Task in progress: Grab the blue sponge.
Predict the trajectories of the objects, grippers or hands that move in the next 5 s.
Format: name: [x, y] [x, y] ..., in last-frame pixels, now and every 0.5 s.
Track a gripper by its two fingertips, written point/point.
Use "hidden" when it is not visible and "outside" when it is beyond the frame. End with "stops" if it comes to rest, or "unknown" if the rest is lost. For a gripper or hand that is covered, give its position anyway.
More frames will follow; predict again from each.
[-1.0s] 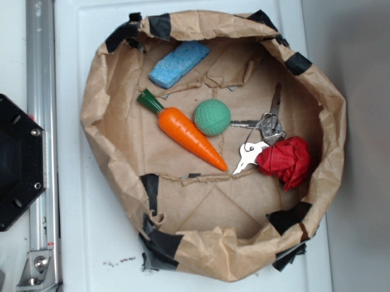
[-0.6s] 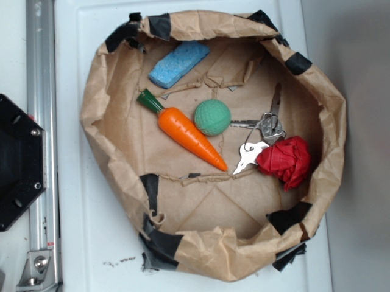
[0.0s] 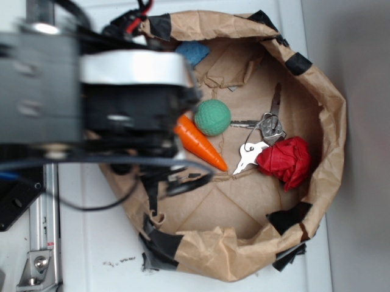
orange toy carrot: [184, 131] [184, 131] [184, 131] [184, 131] [184, 131] [184, 131] [184, 134] [182, 139] [183, 141] [183, 136] [182, 137]
green ball: [212, 117] hidden hidden hidden [212, 117] [212, 118] [211, 118] [206, 120] [210, 118] [207, 115] [204, 114]
brown paper bag: [214, 145] [214, 145] [214, 145] [214, 145] [214, 145] [216, 146] [217, 146] [219, 146] [219, 146] [222, 144] [223, 143]
robot gripper: [143, 82]/[149, 143] [186, 56]/[195, 114] [188, 46]/[197, 104] [193, 41]/[203, 94] [188, 40]/[200, 86] [171, 42]/[184, 84] [167, 52]/[184, 95] [155, 62]/[180, 103] [160, 64]/[184, 103] [157, 57]/[183, 96] [157, 56]/[182, 92]

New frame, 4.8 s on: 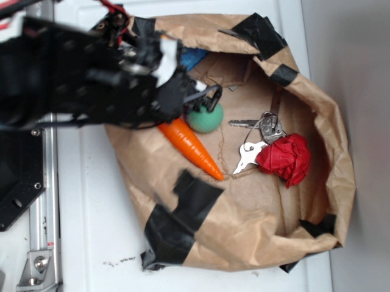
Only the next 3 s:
blue sponge: [179, 64] [176, 65] [174, 66] [171, 67] [171, 66] [206, 77] [232, 103]
brown paper bag: [223, 143] [223, 142] [222, 141] [222, 140] [222, 140] [218, 143] [214, 145]
robot gripper: [156, 56]/[182, 94] [158, 56]/[181, 89] [161, 55]/[181, 83] [163, 55]/[181, 78] [163, 55]/[181, 75] [199, 64]/[217, 89] [225, 87]/[244, 117]

